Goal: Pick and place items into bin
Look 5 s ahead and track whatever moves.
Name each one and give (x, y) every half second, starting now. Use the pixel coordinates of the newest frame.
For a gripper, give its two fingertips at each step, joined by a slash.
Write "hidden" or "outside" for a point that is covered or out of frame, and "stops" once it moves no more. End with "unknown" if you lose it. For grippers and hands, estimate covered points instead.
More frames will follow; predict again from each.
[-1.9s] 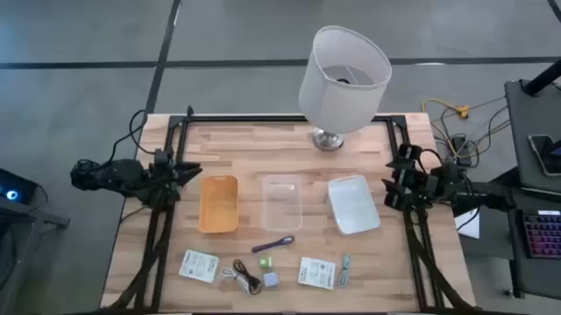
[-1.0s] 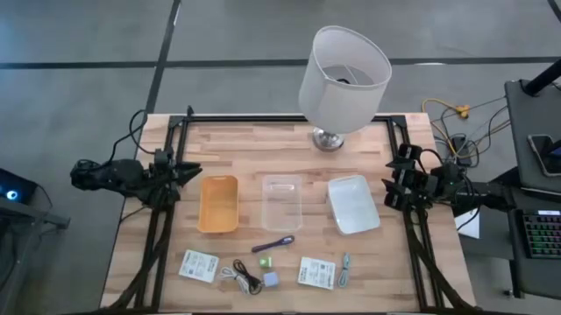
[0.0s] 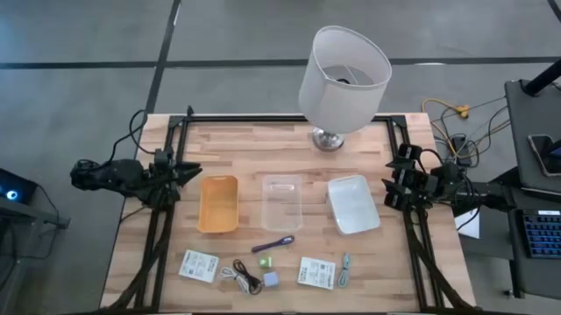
robot's left gripper: (201, 166)/(202, 169) (201, 166)/(202, 169) (201, 166)/(202, 169) (199, 159)/(199, 162) (192, 148)/(191, 150) (187, 142)/(186, 144) (193, 141)/(193, 142) (203, 145)/(203, 146) (221, 171)/(222, 176) (224, 186)/(224, 192) (223, 189)/(222, 196)
robot's right gripper: (381, 178)/(384, 167) (381, 178)/(384, 167) (381, 173)/(384, 162) (379, 173)/(384, 162) (379, 173)/(384, 162) (380, 172)/(386, 162) (378, 155)/(374, 149) (344, 184)/(343, 180) (346, 223)/(355, 216) (349, 262)/(364, 257) (340, 277)/(354, 278)

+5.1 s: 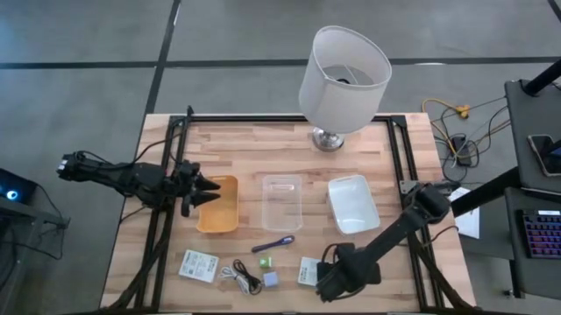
light blue coiled cable: hidden hidden hidden hidden hidden hidden (259, 205) (230, 170) (216, 167) (218, 162) (217, 155)
white labelled hard drive: (316, 273) (316, 273) (316, 273) (316, 273) (307, 273) (297, 273) stops
robot's left gripper: (222, 189)/(221, 196) (219, 187)/(219, 194) (220, 186)/(219, 193) (220, 185)/(220, 192) (220, 184)/(220, 191) (222, 189)/(222, 196) (229, 194)/(228, 203) (226, 175)/(228, 182) (222, 171)/(223, 177) (207, 165)/(206, 171) (219, 169)/(219, 179)
robot's right gripper: (340, 276)/(353, 277) (342, 268)/(351, 268) (347, 270)/(350, 270) (348, 271)/(350, 271) (336, 265)/(338, 265) (291, 241)/(292, 240) (264, 214)/(264, 212) (225, 170)/(226, 169) (211, 170)/(212, 168) (217, 163)/(218, 161) (215, 159)/(216, 157)

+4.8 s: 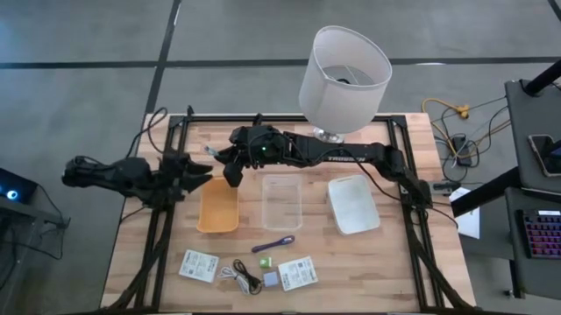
light blue coiled cable: (217, 155) (216, 156) (210, 163) (210, 164) (207, 172) (209, 189) (215, 210) (217, 219) stops
robot's left gripper: (215, 170)/(215, 177) (223, 169)/(223, 179) (228, 162)/(229, 172) (230, 168)/(231, 169) (218, 184)/(218, 185) (217, 208)/(217, 207) (219, 217)/(223, 216) (216, 216)/(221, 216) (219, 215)/(215, 227) stops
robot's right gripper: (215, 158)/(216, 156) (213, 157)/(214, 156) (210, 165)/(211, 164) (213, 168)/(214, 165) (246, 178)/(250, 172) (246, 171)/(251, 165) (246, 172)/(251, 167) (262, 181)/(267, 174) (294, 213)/(292, 203) (290, 257)/(287, 248) (272, 255)/(272, 248)

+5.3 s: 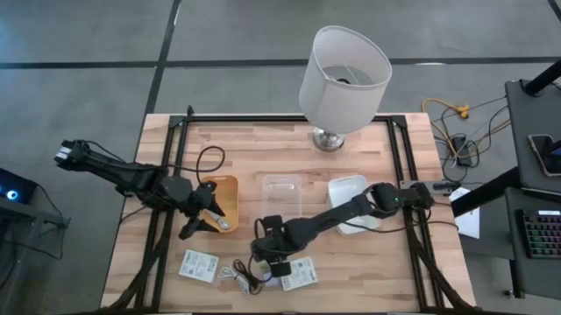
purple coiled cable: hidden hidden hidden (247, 222) (238, 212) (238, 211) (237, 209) (228, 199) (217, 192) (220, 200) (226, 207)
robot's left gripper: (224, 216)/(218, 229) (224, 216)/(218, 229) (224, 208)/(220, 222) (218, 198)/(214, 212) (223, 199)/(219, 214) (227, 196)/(225, 209) (228, 201)/(227, 206) (213, 194)/(213, 194) (199, 189)/(199, 189) (216, 195)/(217, 198) (216, 203)/(218, 212)
robot's right gripper: (269, 253)/(268, 245) (270, 251)/(269, 245) (267, 248)/(267, 248) (239, 214)/(239, 214) (233, 207)/(233, 207) (234, 207)/(234, 207) (234, 207)/(234, 207) (237, 207)/(237, 204) (251, 202)/(255, 193) (256, 194)/(261, 185) (261, 214)/(264, 204)

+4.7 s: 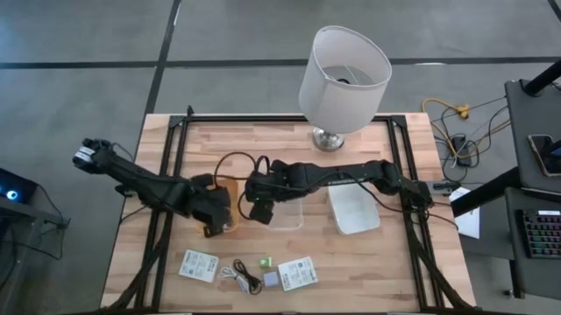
white coiled cable: (235, 278) (235, 278) (235, 278) (235, 278) (235, 278) (235, 278) (220, 230) (212, 201) (215, 205) (219, 211) (220, 213)
robot's left gripper: (222, 203)/(223, 210) (216, 219)/(213, 229) (217, 265)/(211, 274) (239, 275)/(234, 284) (237, 276)/(234, 283) (234, 276)/(234, 277) (226, 244)/(226, 244) (207, 202)/(207, 202) (208, 199)/(212, 199) (230, 243)/(226, 255) (247, 267)/(241, 277)
robot's right gripper: (259, 197)/(263, 188) (264, 233)/(265, 222) (276, 260)/(278, 249) (289, 279)/(291, 267) (294, 289)/(298, 276) (295, 287)/(299, 275) (283, 269)/(289, 260) (263, 236)/(268, 230) (262, 235)/(267, 228) (283, 255)/(286, 248) (301, 275)/(304, 268)

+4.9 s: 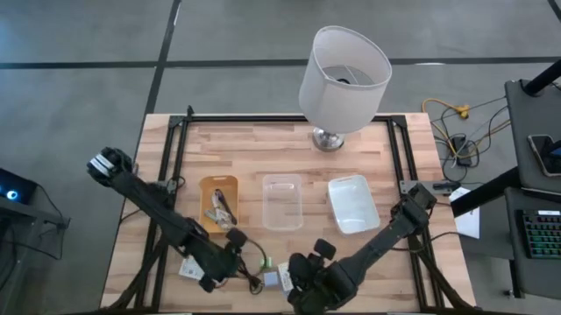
black coiled cable: (248, 277) (248, 277) (248, 277) (249, 277) (250, 263) (239, 236) (220, 207) (222, 210) stops
lavender charger block: (271, 279) (271, 279) (271, 279) (271, 279) (277, 275) (280, 273) (280, 273) (280, 273) hidden hidden hidden
robot's left gripper: (245, 266)/(238, 276) (250, 268)/(244, 278) (250, 265)/(244, 275) (247, 266)/(244, 272) (245, 266)/(245, 266) (228, 220)/(228, 220) (209, 209)/(210, 209) (210, 214)/(216, 215) (228, 244)/(228, 254) (236, 241)/(236, 252) (236, 241)/(236, 252)
robot's right gripper: (298, 272)/(302, 265) (305, 279)/(309, 272) (306, 278)/(309, 272) (306, 278)/(309, 273) (304, 276)/(308, 271) (302, 265)/(306, 261) (300, 260)/(304, 256) (302, 259)/(305, 255) (290, 273)/(291, 263) (283, 281)/(285, 263) (278, 281)/(282, 263)

